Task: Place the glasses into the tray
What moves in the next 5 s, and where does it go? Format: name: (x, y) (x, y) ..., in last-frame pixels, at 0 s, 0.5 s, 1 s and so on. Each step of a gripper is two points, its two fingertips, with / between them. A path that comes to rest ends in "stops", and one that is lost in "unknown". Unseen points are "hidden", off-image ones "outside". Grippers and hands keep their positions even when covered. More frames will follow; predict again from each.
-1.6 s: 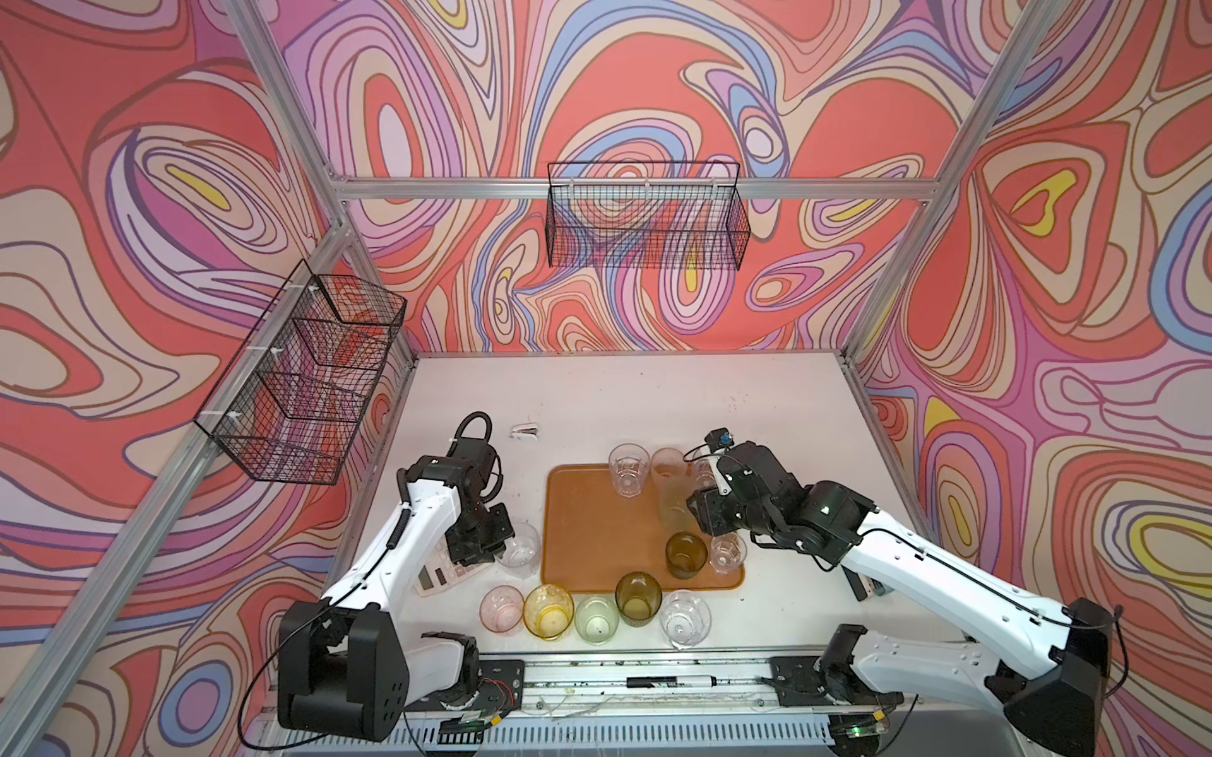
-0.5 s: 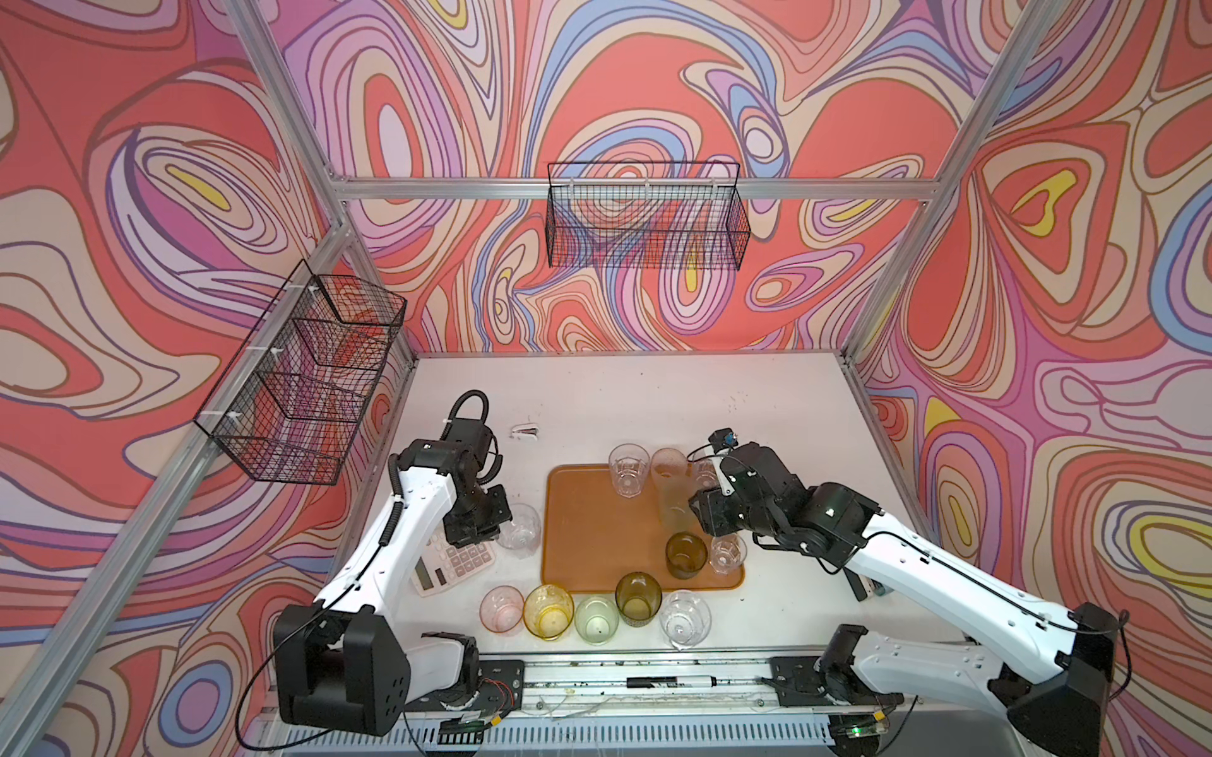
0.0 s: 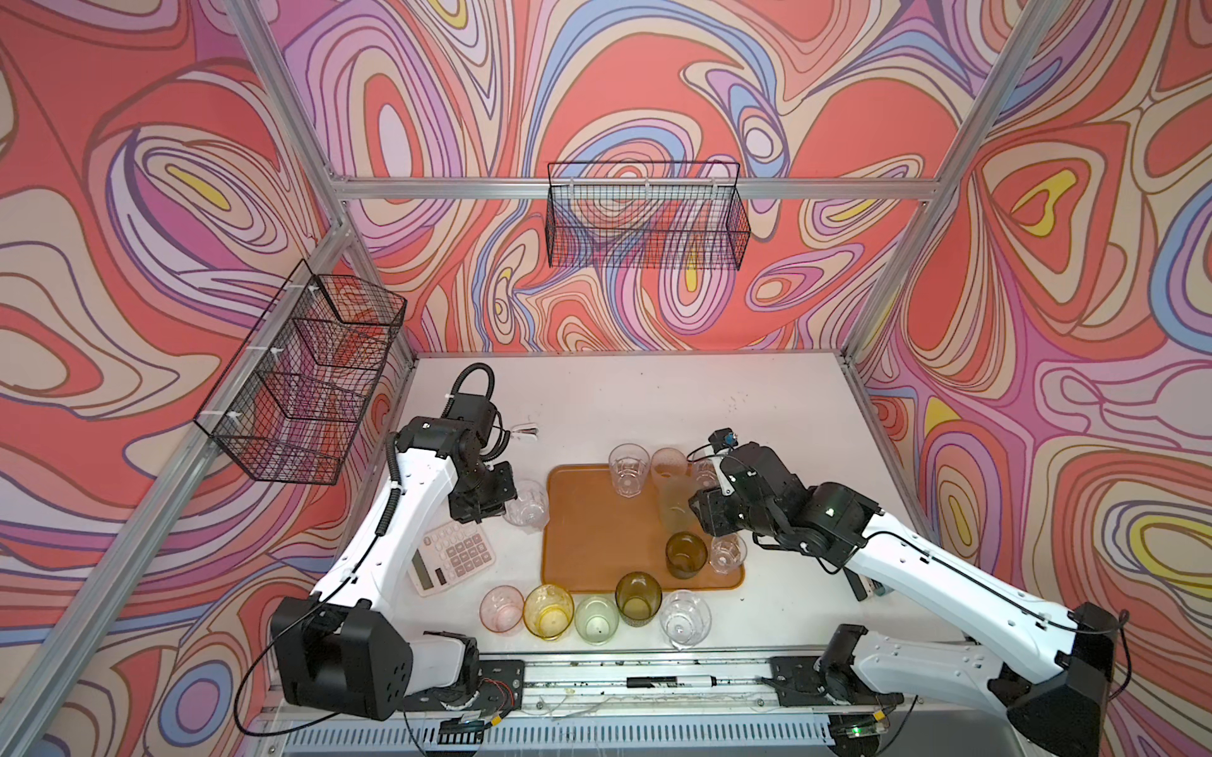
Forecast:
clear glass: (526, 503) (561, 500) (595, 497) (623, 500) (636, 502) stops
robot's left gripper: (503, 512)/(504, 511) (544, 497)/(546, 497) (576, 490)/(577, 490) (602, 493)/(603, 493) (616, 494)/(617, 494) (614, 496)/(616, 496) (614, 497)/(615, 498) (614, 497)/(618, 497) (613, 497)/(619, 498) (610, 494)/(621, 495) (604, 489)/(617, 490)

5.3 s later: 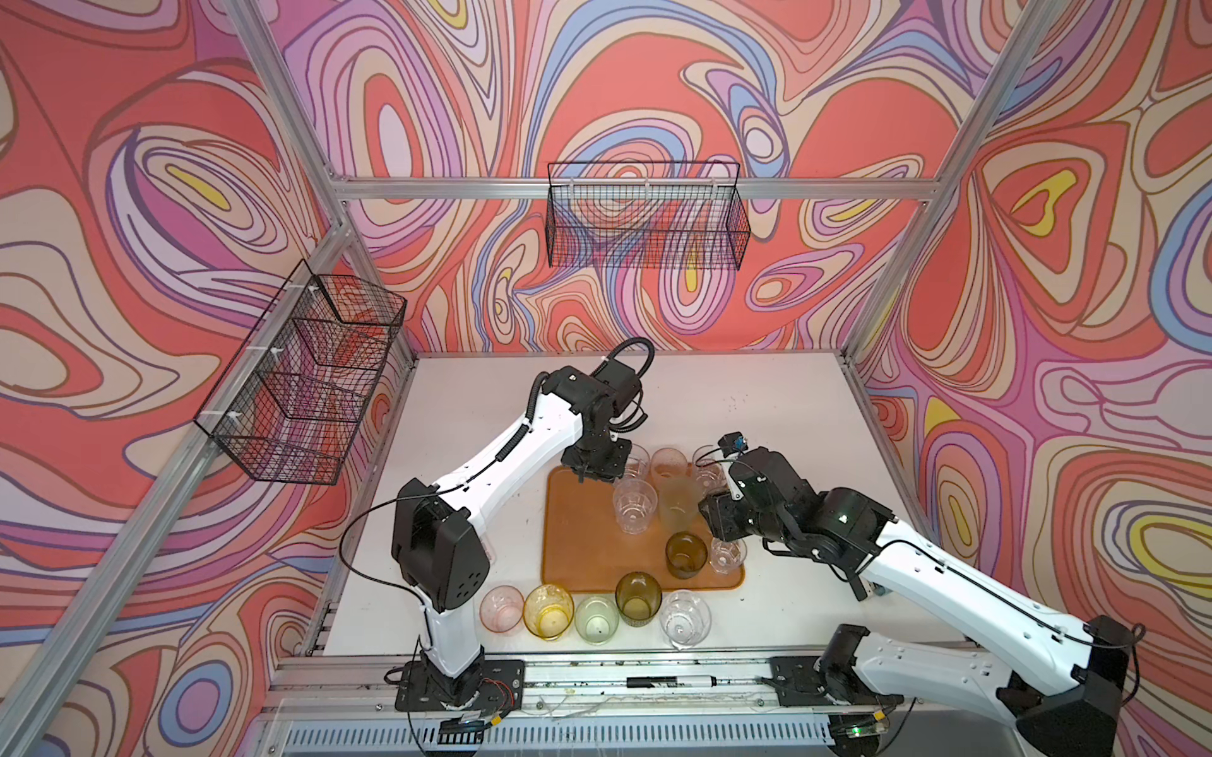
robot's left gripper: (600, 478)/(613, 481) (591, 485)/(604, 489) (587, 500)/(600, 506) (594, 526)/(608, 534) (609, 549)/(624, 559) (618, 565)/(632, 575) (622, 570)/(635, 579) stops
robot's right gripper: (700, 507)/(725, 500) (701, 508)/(726, 501) (701, 509)/(727, 502) (700, 506)/(726, 500) (703, 503)/(730, 498) (712, 501)/(739, 497) (719, 507)/(747, 503) stops

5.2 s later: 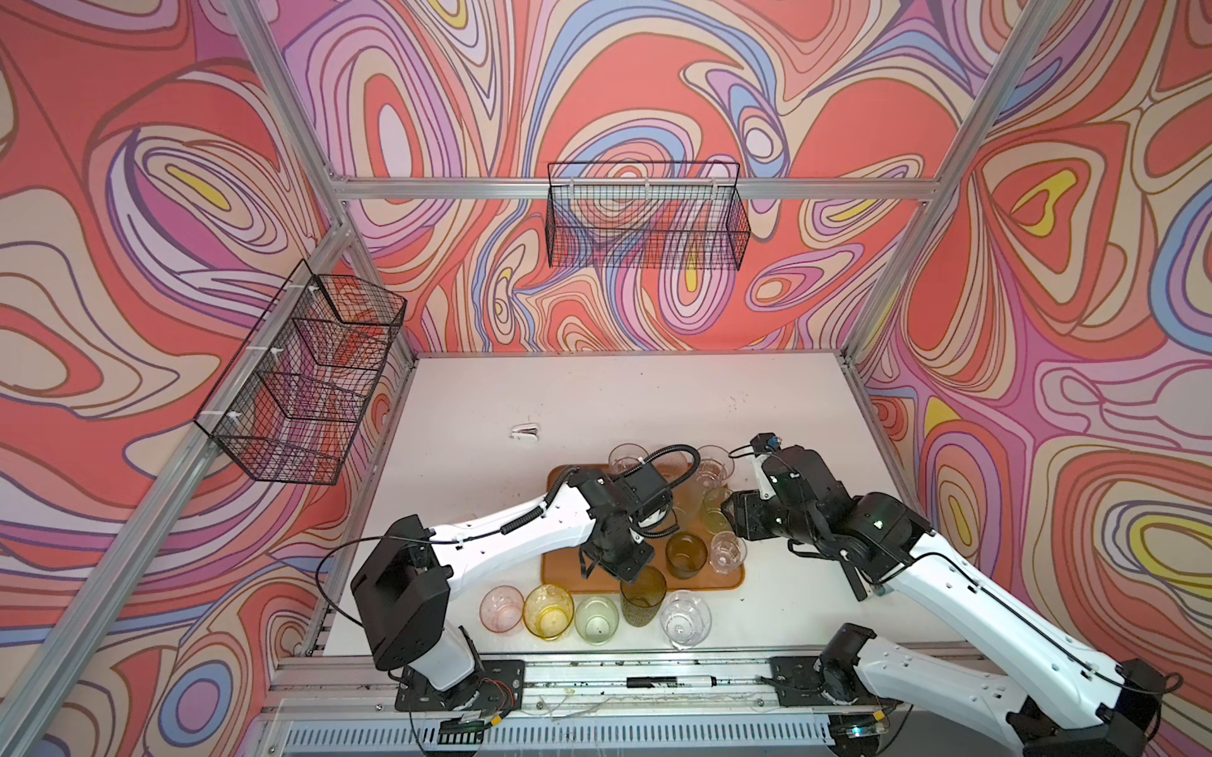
olive glass: (642, 596) (641, 587) (638, 573) (639, 554) stops
robot's left gripper: (628, 573)/(629, 574) (629, 568)/(629, 568) (623, 552)/(624, 552) (621, 536)/(621, 536) (626, 533)/(626, 533) (623, 538)/(624, 539) (623, 540)/(623, 541) (619, 540)/(626, 543) (616, 531)/(630, 537) (622, 529)/(639, 537) (627, 532)/(645, 543)

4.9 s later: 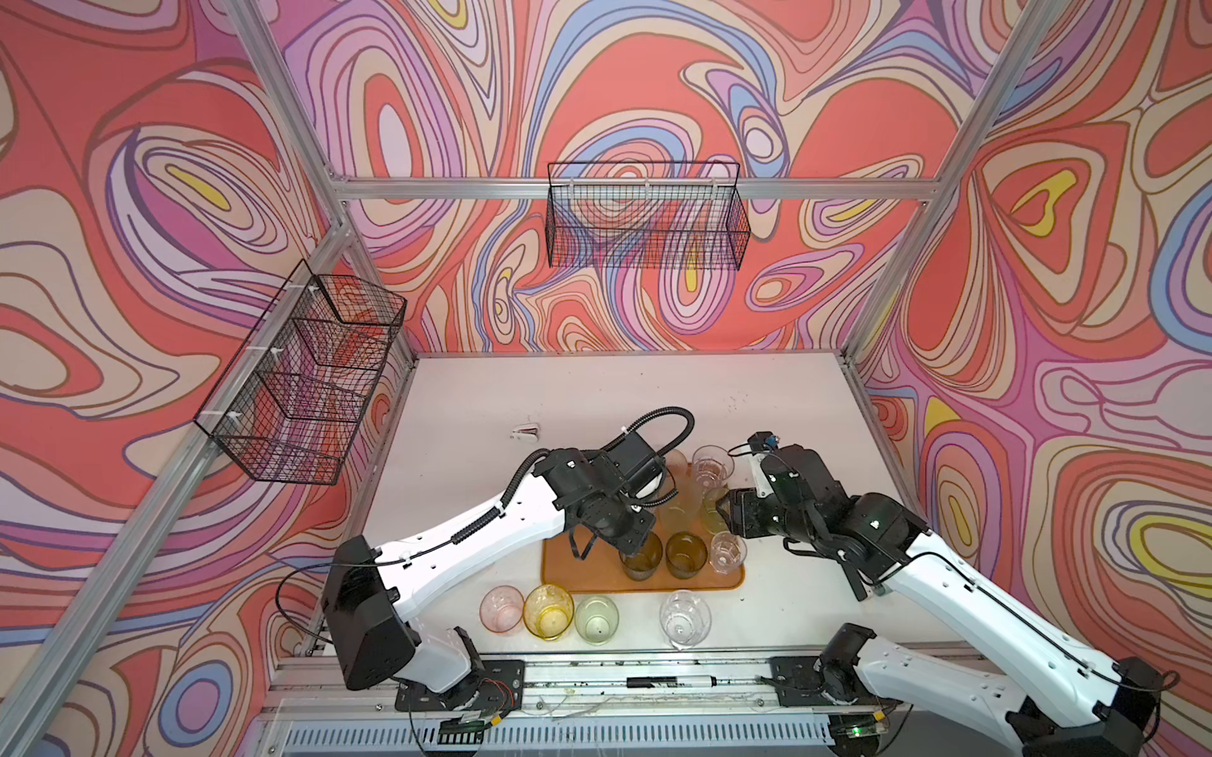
clear glass: (686, 619) (686, 619) (686, 619) (686, 619) (686, 619) (686, 619) (686, 619) (686, 619) (689, 619) (691, 611) (687, 592)
robot's left gripper: (627, 531)/(645, 542) (635, 541)/(653, 555) (644, 559)/(661, 576) (661, 578)/(676, 596) (666, 582)/(679, 597) (668, 586)/(678, 598) (669, 591)/(678, 601) (672, 596)/(677, 602) (674, 598)/(675, 600) (676, 588)/(678, 590) (669, 570)/(670, 571)
robot's right gripper: (717, 505)/(744, 502) (717, 505)/(744, 502) (718, 505)/(745, 503) (728, 504)/(757, 503) (734, 498)/(764, 499) stops

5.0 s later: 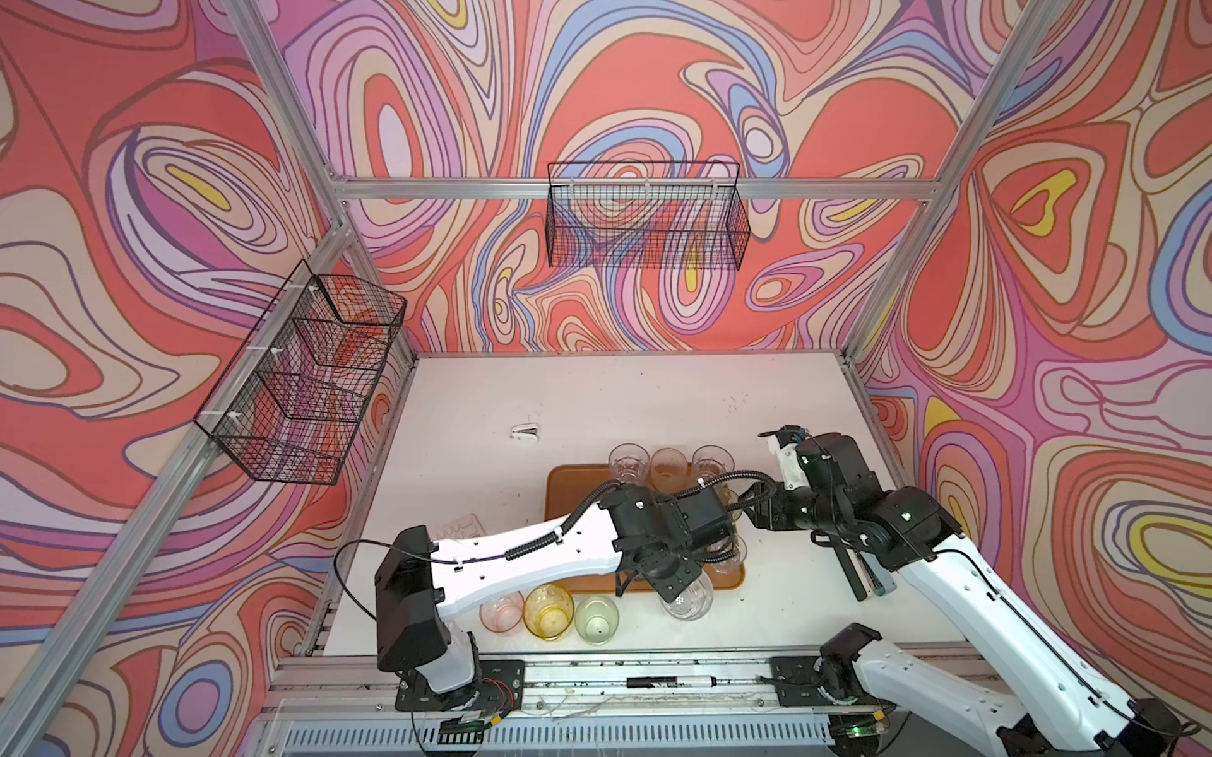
clear glass: (687, 592) (665, 541) (632, 503) (601, 478) (586, 464) stops
robot's left gripper: (669, 570)/(670, 571) (646, 521)/(647, 522) (606, 479)/(607, 480) (573, 455)/(575, 456) (565, 452)/(567, 453) (567, 451)/(569, 451) (568, 455)/(569, 455) stops

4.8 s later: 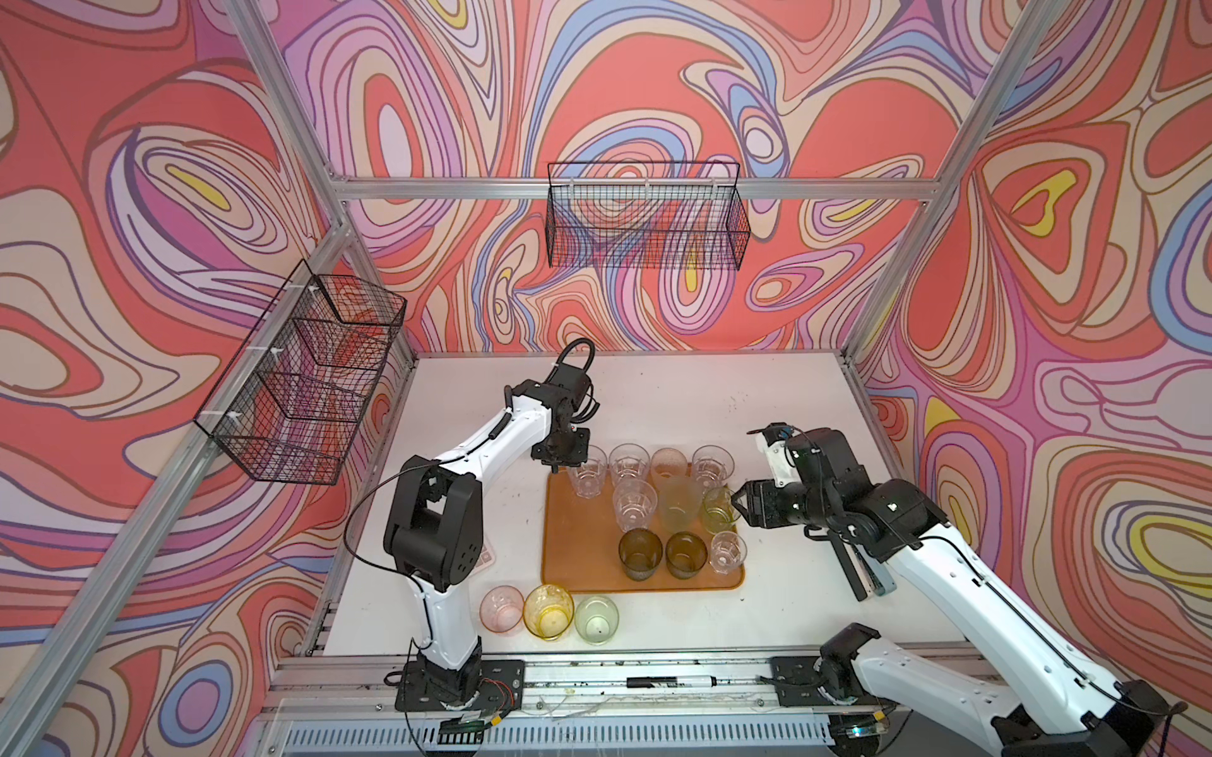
robot's left gripper: (563, 461)/(576, 462) (559, 453)/(576, 453) (534, 452)/(555, 449) (494, 477)/(525, 470) (469, 528)/(498, 516) (468, 583)/(495, 569) (471, 624)/(492, 610) (476, 635)/(493, 622) (480, 637)/(495, 624) stops

